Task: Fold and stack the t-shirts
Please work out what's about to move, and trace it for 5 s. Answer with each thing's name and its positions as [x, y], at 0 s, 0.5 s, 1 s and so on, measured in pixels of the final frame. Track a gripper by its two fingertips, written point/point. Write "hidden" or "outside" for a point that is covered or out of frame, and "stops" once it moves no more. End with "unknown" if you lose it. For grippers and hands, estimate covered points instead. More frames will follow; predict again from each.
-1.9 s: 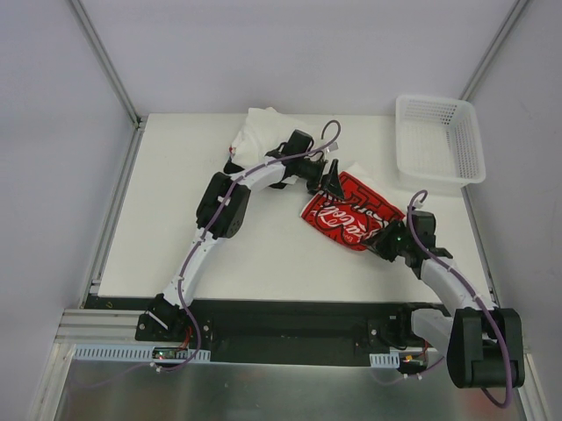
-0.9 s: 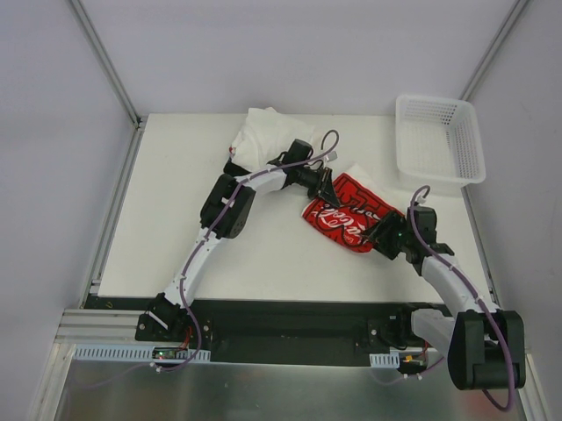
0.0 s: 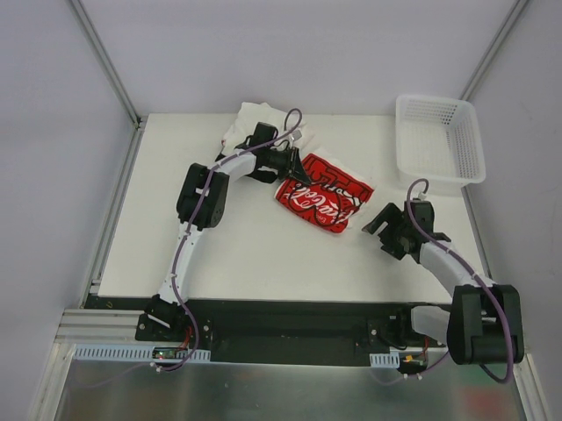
red Coca-Cola print t-shirt: [325, 190] [326, 191] [328, 192] [328, 195] [329, 195] [327, 193] [322, 181] [306, 157] [289, 138] [272, 128] [261, 125]
robot's left gripper: [310, 182]/[311, 182] [312, 184]/[313, 183] [314, 187]/[315, 186] [316, 188]/[317, 188] [316, 189]/[318, 188] [317, 190]/[318, 189] [315, 171]/[316, 171] [296, 138]/[297, 137] [275, 127]/[276, 126] [252, 110]/[253, 110] [243, 112]/[244, 112]
robot's right gripper: [364, 229]/[382, 246] [359, 213]/[376, 229] [353, 200]/[369, 216] [340, 200]/[355, 214] [347, 211]/[348, 213] [346, 210]/[346, 210] [339, 188]/[339, 188] [332, 160]/[332, 160] [314, 146]/[314, 146] [293, 130]/[293, 130] [284, 132]/[284, 132]

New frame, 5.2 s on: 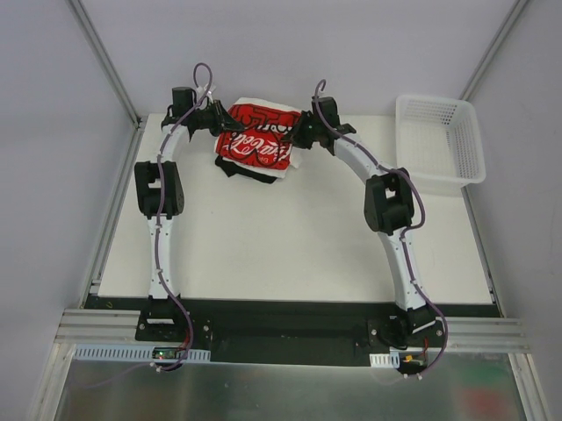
red Coca-Cola print t-shirt: [259, 133] [259, 134] [257, 134] [237, 127] [238, 127] [241, 129] [240, 126] [240, 121] [241, 116] [242, 110] [249, 109]
robot's left gripper: [242, 127]/[243, 126] [243, 130]/[243, 129] [239, 128]/[240, 127] [214, 107]/[215, 106] [234, 111]/[235, 110] [235, 113]/[236, 112] [233, 109]/[233, 108] [231, 97]/[232, 96] [236, 95]/[237, 94] [234, 83]/[235, 82] [247, 86]/[247, 85]
robot's right gripper: [284, 141]/[284, 141] [284, 145]/[286, 147] [291, 146]/[300, 153] [298, 146]/[308, 153] [297, 137]/[306, 144] [285, 133]/[294, 140] [281, 134]/[288, 141] [276, 138]/[283, 146] [268, 139]/[276, 147] [267, 133]/[273, 141] [274, 141]/[280, 150]

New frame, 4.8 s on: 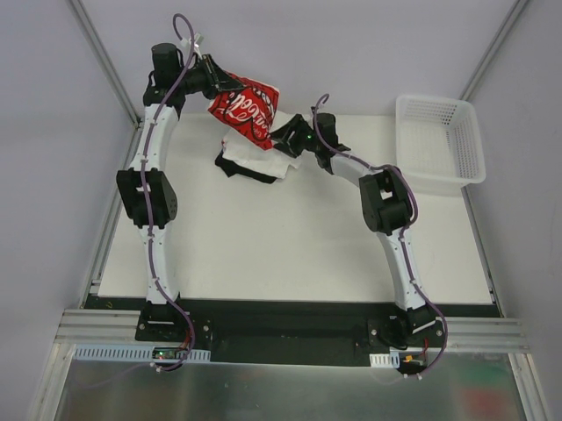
red Coca-Cola print t-shirt: [247, 108] [252, 111] [263, 120] [271, 129] [268, 135] stops
robot's left gripper: [243, 85]/[244, 84] [248, 86]/[249, 85] [264, 92]/[264, 91] [263, 108]/[263, 107] [258, 120]/[258, 119] [251, 130]/[257, 118] [232, 130]/[238, 116] [214, 109]/[223, 96] [240, 76]/[247, 70] [255, 121]/[258, 107] [254, 126]/[257, 114]
robot's right gripper: [269, 136]/[275, 145] [292, 129]/[297, 139] [307, 119]/[312, 128] [316, 125]/[322, 135] [334, 111]/[340, 121] [334, 113]/[340, 122] [334, 117]/[340, 126] [335, 120]/[335, 121] [323, 134]/[323, 134] [322, 126]/[323, 126] [325, 130]/[326, 130]

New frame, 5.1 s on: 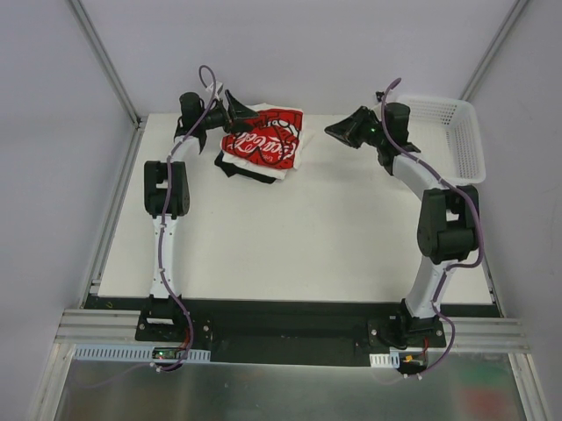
red Coca-Cola print t-shirt: [264, 137] [264, 137] [264, 137] [262, 137] [262, 138] [262, 137] [262, 137] [261, 136] [235, 139] [210, 143] [204, 144]
folded white t-shirt: [264, 139] [264, 139] [264, 139] [264, 139] [264, 139] [264, 139] [264, 139] [263, 139] [237, 144] [215, 148] [210, 149]
folded black t-shirt: [255, 151] [255, 151] [255, 151] [255, 151] [255, 151] [255, 151] [255, 151] [254, 151] [227, 153] [204, 153] [198, 153]
robot's left gripper: [254, 127]/[257, 114] [249, 103]/[252, 91] [272, 110]/[273, 99] [279, 134]/[281, 121] [270, 128]/[273, 115] [261, 119]/[263, 106] [232, 102]/[235, 93] [213, 116]/[220, 105] [203, 114]/[210, 102] [202, 119]/[209, 108] [208, 105]/[216, 96]
robot's right gripper: [326, 129]/[327, 130] [325, 131]/[329, 136] [324, 144]/[324, 144] [326, 143]/[326, 143] [337, 121]/[339, 123] [326, 129]/[328, 136] [319, 142]/[319, 142] [298, 145]/[298, 145] [274, 147]/[274, 147] [229, 176]/[230, 176] [260, 166]/[261, 167]

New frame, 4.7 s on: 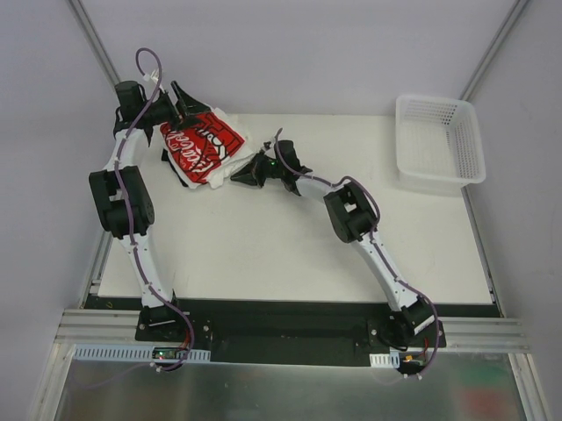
red Coca-Cola print t-shirt: [204, 144] [204, 144] [203, 144] [197, 143] [168, 146] [147, 150] stops
folded white t-shirt: [210, 149] [211, 149] [211, 149] [205, 149] [178, 151] [157, 154] stops
folded black t-shirt: [198, 153] [198, 153] [198, 153] [193, 153] [167, 155] [146, 158] stops
robot's left gripper: [201, 118]/[209, 106] [230, 106]/[238, 98] [275, 145]/[286, 135] [266, 155]/[280, 143] [230, 152]/[246, 137] [214, 155]/[230, 139] [227, 144]/[244, 134] [258, 118]/[274, 121] [216, 130]/[248, 137] [210, 148]/[242, 150] [211, 149]/[243, 150]
robot's right gripper: [232, 178]/[233, 178] [275, 149]/[276, 151] [294, 146]/[295, 148] [309, 137]/[309, 139] [325, 128]/[325, 131] [325, 133]/[326, 135] [324, 123]/[325, 127] [330, 140]/[336, 144] [362, 132]/[385, 133] [357, 157]/[386, 158] [362, 158]/[390, 159]

